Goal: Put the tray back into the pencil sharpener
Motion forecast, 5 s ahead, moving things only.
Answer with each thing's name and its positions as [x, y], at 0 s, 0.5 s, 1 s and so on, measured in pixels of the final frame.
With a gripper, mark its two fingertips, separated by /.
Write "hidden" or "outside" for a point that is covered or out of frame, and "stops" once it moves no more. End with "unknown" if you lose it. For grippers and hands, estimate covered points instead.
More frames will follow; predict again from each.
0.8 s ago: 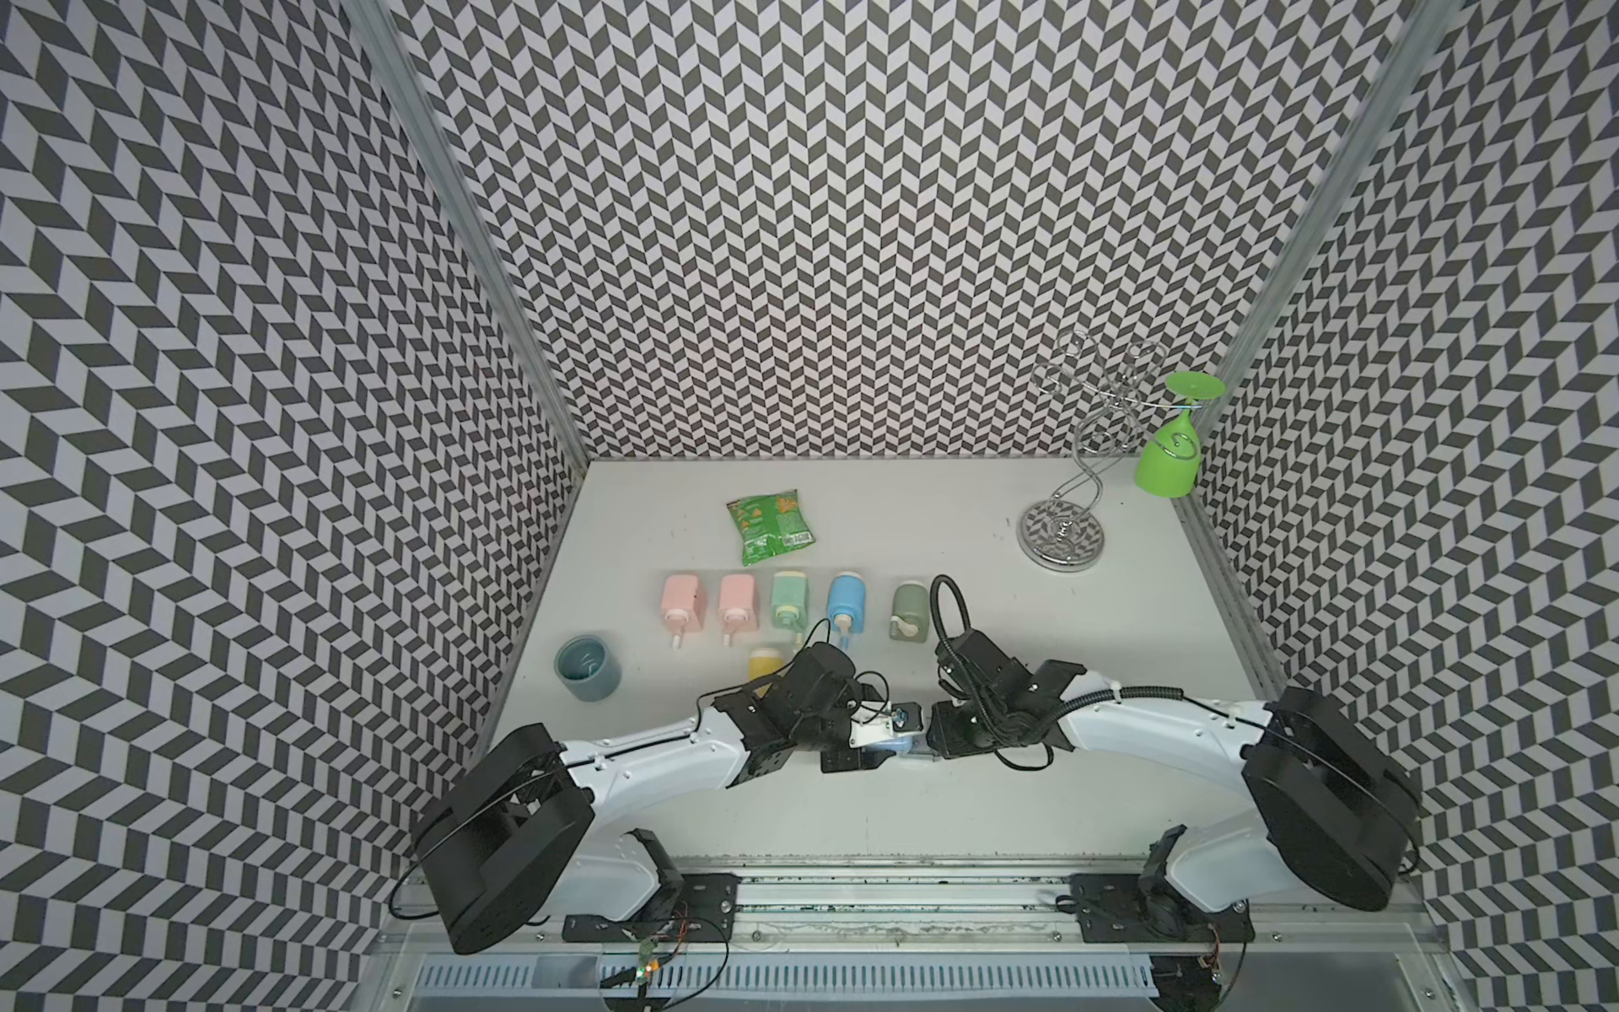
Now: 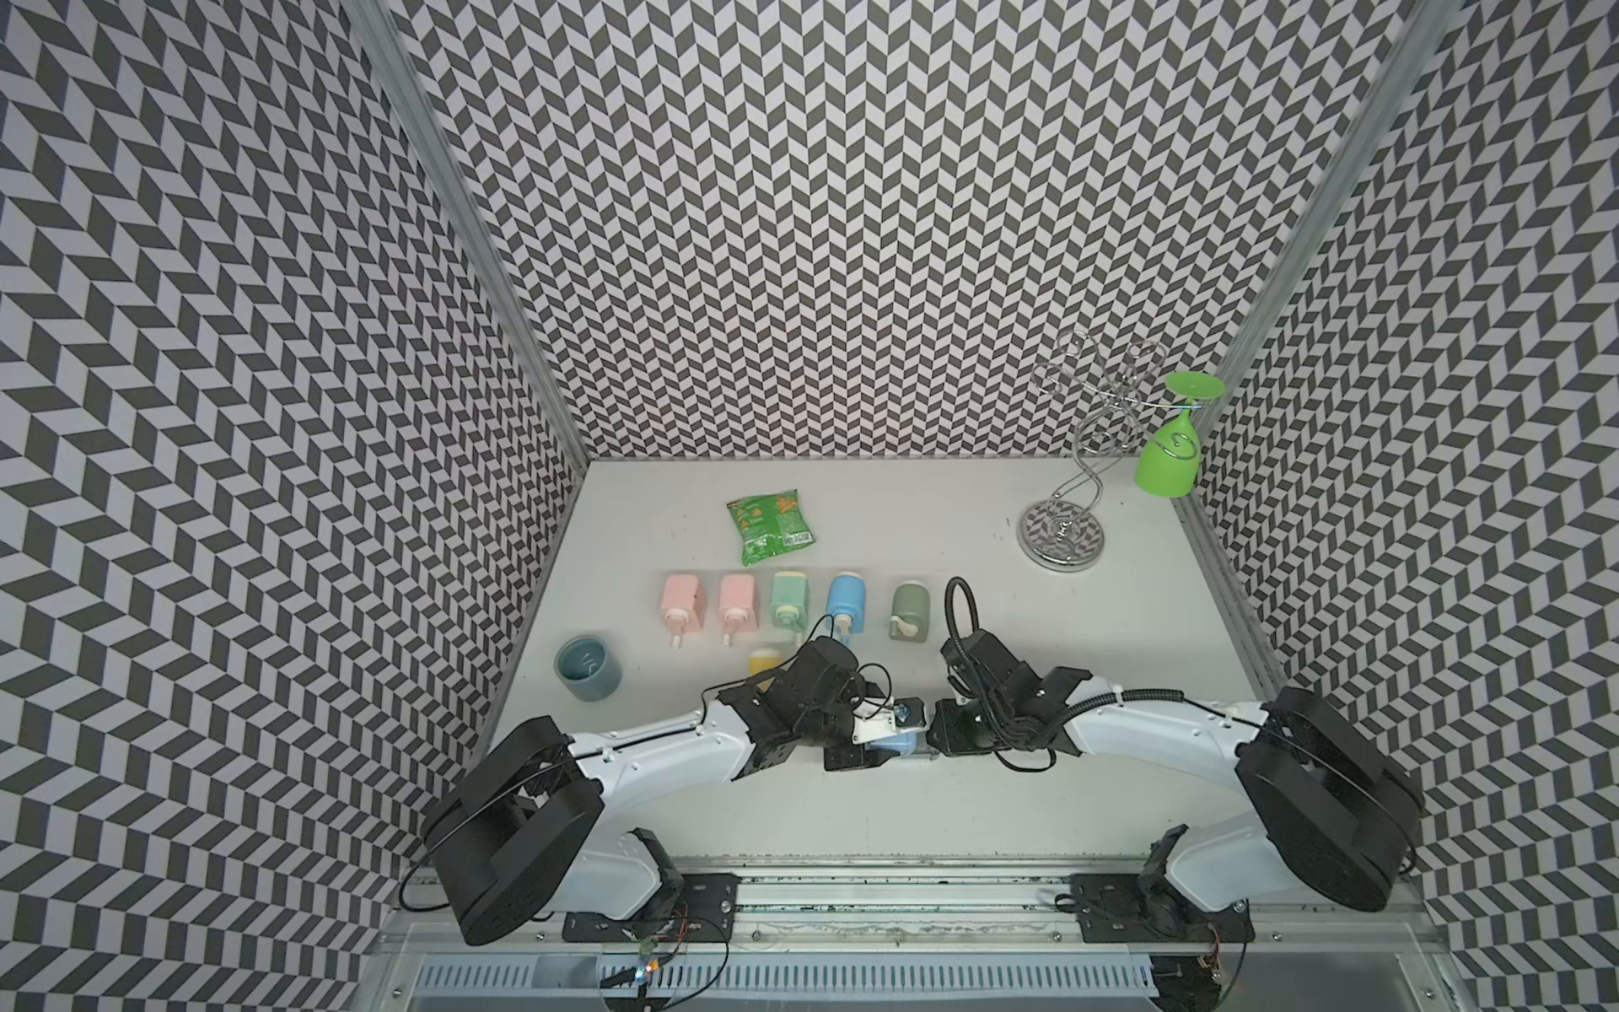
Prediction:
blue pencil sharpener: [888, 741] [891, 740] [894, 739] [895, 739] [891, 730] [879, 705] [866, 680] hidden hidden hidden [842, 676]
left gripper: [885, 764]/[890, 719] [889, 762]/[892, 717] [890, 762]/[893, 716] [890, 762]/[893, 716] [889, 751]/[887, 709] [886, 718]/[869, 689] [883, 685]/[851, 669] [864, 678]/[826, 673] [863, 678]/[825, 673] [870, 673]/[820, 666] [734, 618]/[672, 616]
right gripper: [926, 751]/[926, 729] [926, 750]/[926, 730] [925, 748]/[926, 732] [924, 747]/[926, 733] [931, 739]/[932, 727] [953, 718]/[951, 706] [975, 697]/[970, 684] [976, 698]/[971, 685] [979, 698]/[974, 686] [986, 691]/[981, 679] [1079, 624]/[1125, 631]

